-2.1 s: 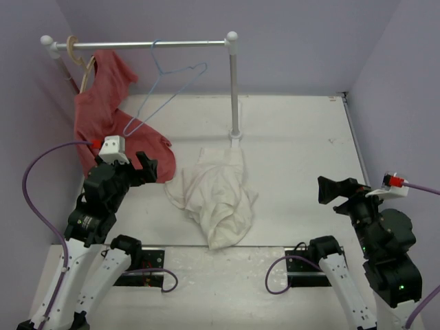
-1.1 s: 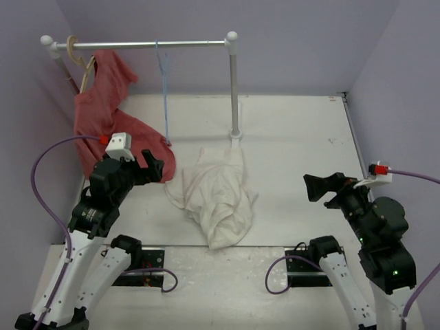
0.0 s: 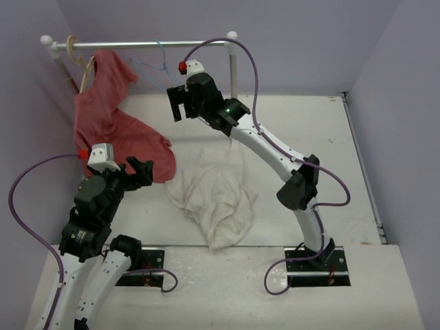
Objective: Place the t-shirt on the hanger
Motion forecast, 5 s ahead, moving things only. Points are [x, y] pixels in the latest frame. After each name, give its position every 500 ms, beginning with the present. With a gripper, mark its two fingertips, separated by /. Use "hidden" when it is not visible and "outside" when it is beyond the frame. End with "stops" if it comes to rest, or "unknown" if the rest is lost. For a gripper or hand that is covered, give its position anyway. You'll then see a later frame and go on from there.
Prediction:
blue wire hanger: [170, 85] [172, 85] [175, 83] [190, 75] [230, 124] [295, 142] [327, 154] [325, 155] [320, 156] [306, 165] [278, 182]
white t-shirt: [215, 195] [215, 195] [215, 195] [215, 195] [215, 195] [215, 195] [215, 195] [215, 195] [215, 195] [215, 192] [212, 183]
robot's left gripper: [126, 164]/[151, 161] [126, 164]/[151, 161] [126, 164]/[151, 161] [126, 164]/[151, 161] [132, 163]/[158, 161] [205, 192]/[226, 204] [222, 197]/[228, 205] [221, 195]/[229, 208] [228, 191]/[234, 200] [226, 185]/[226, 185] [221, 136]/[221, 136]
robot's right gripper: [175, 110]/[199, 102] [189, 114]/[195, 111] [187, 111]/[188, 111] [197, 106]/[198, 106] [236, 158]/[237, 158] [298, 184]/[298, 184] [317, 195]/[317, 195] [315, 196]/[316, 196] [313, 196]/[313, 196] [306, 203]/[307, 203] [287, 223]/[287, 223]

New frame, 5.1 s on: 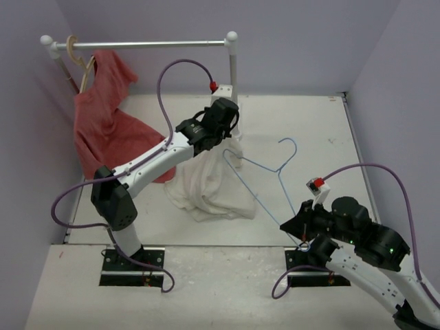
blue wire hanger: [270, 187] [270, 184] [266, 179] [256, 171] [244, 159] [228, 142] [221, 140] [221, 146] [226, 143] [231, 145] [226, 155]
white t-shirt: [212, 180] [212, 181] [211, 182] [210, 180] [210, 178] [209, 172] [208, 166] [207, 167] [208, 162] [208, 160] [207, 166]
robot's left gripper: [221, 127]/[221, 127] [221, 143]/[221, 143] [221, 141]/[221, 141] [222, 139]/[222, 139] [219, 131]/[219, 131] [217, 134]/[217, 134] [217, 153]/[217, 153] [191, 127]/[217, 142] [189, 125]/[216, 139] [197, 127]/[209, 160] [213, 127]/[216, 162]
robot's right gripper: [281, 226]/[281, 226] [277, 222]/[277, 222] [274, 218]/[274, 218] [265, 210]/[265, 210] [243, 201]/[243, 201] [231, 177]/[231, 176] [239, 173]/[239, 173] [237, 180]/[237, 179] [245, 180]/[245, 180] [251, 182]/[252, 182] [249, 189]/[250, 189]

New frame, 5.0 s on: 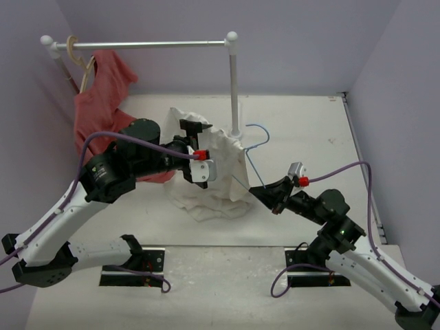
blue wire hanger: [226, 155] [224, 158] [222, 164] [215, 166] [205, 156] [207, 155] [206, 152] [205, 151] [205, 150] [206, 151] [209, 157]
white t-shirt: [207, 166] [206, 169] [205, 177] [202, 183] [199, 186] [199, 186] [199, 185] [199, 185] [200, 184] [201, 185] [206, 185]
robot's left gripper: [213, 127]/[216, 162] [218, 126]/[219, 159] [221, 152]/[221, 154] [208, 156]/[208, 157] [191, 152]/[192, 153] [199, 153]/[199, 154] [196, 151]/[197, 151] stops
robot's right gripper: [249, 189]/[250, 189] [248, 191]/[248, 191] [248, 196]/[248, 195] [243, 189]/[258, 167] [251, 179]/[262, 176] [218, 181]/[230, 180] [223, 184]/[235, 184] [221, 190]/[237, 188] [224, 192]/[239, 190] [231, 188]/[239, 188] [237, 183]/[237, 183]

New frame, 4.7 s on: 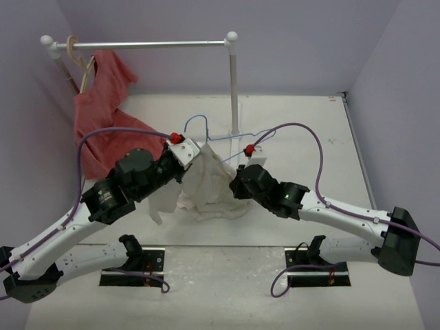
blue wire hanger: [207, 153] [210, 160] [217, 162] [239, 146] [244, 151] [239, 160] [251, 169] [258, 169] [268, 167] [281, 174] [288, 187]
white t-shirt: [201, 185] [210, 185] [220, 184] [235, 174] [239, 179] [235, 184] [245, 190] [247, 190] [254, 186] [262, 188] [272, 199]
robot's left gripper: [198, 151]/[198, 151] [191, 157]/[192, 157] [199, 166]/[200, 166] [219, 142]/[219, 143] [239, 150]/[239, 150] [230, 158]/[230, 159] [242, 166]/[242, 166] [247, 164]/[247, 165] [203, 149]/[218, 172] [185, 142]/[209, 161] [206, 151]/[217, 169]
robot's right gripper: [231, 184]/[232, 184] [271, 168]/[271, 168] [289, 157]/[289, 157] [283, 137]/[283, 137] [264, 145]/[268, 144] [269, 164]/[284, 154] [260, 154]/[276, 138] [257, 136]/[257, 136] [281, 128]/[281, 128] [290, 137]/[290, 137] [296, 156]/[297, 155]

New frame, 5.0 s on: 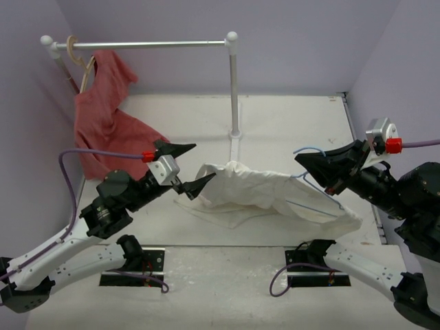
blue wire hanger: [287, 187] [294, 185] [296, 185] [307, 172] [287, 170] [270, 174] [264, 180] [241, 181] [237, 174] [234, 145] [226, 99]
white t-shirt: [272, 199] [277, 197] [278, 196] [266, 184] [265, 191] [264, 198] [262, 201] [240, 201] [240, 195] [239, 182] [233, 170]
robot's left gripper: [197, 146]/[215, 172] [214, 166]/[220, 181] [215, 167]/[215, 167] [181, 143]/[181, 143] [181, 136]/[207, 151] [235, 130]/[244, 166] [254, 174]/[253, 174] [233, 175]/[233, 175] [231, 165]/[231, 165] [210, 108]/[224, 140] [104, 137]/[137, 133]
robot's right gripper: [297, 154]/[297, 154] [306, 151]/[307, 150] [309, 149]/[310, 149] [323, 134]/[324, 134] [305, 134]/[305, 133] [268, 138]/[268, 138] [263, 148]/[264, 147] [275, 185]/[291, 160] [266, 198]/[272, 181] [265, 179]/[266, 178] [230, 122]/[231, 122]

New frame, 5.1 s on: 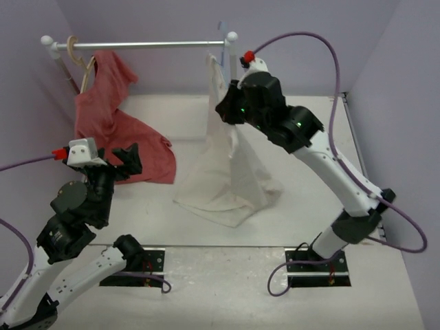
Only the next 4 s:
blue wire hanger: [223, 86] [179, 84] [175, 80] [177, 89] stops
white t-shirt: [230, 168] [203, 160] [202, 149] [202, 149] [202, 145] stops
robot's left gripper: [104, 147]/[135, 143] [103, 167]/[132, 161] [104, 168]/[133, 162] [105, 168]/[134, 162] [108, 167]/[137, 162] [108, 168]/[137, 161] [97, 171]/[126, 163] [99, 170]/[128, 164] [102, 169]/[130, 164]
robot's right gripper: [217, 108]/[218, 108] [174, 105]/[175, 106] [165, 97]/[166, 97] [169, 106]/[170, 106] [163, 111]/[188, 114] [254, 134]/[281, 133] [344, 180]/[372, 183] [341, 185]/[369, 189] [341, 184]/[369, 189]

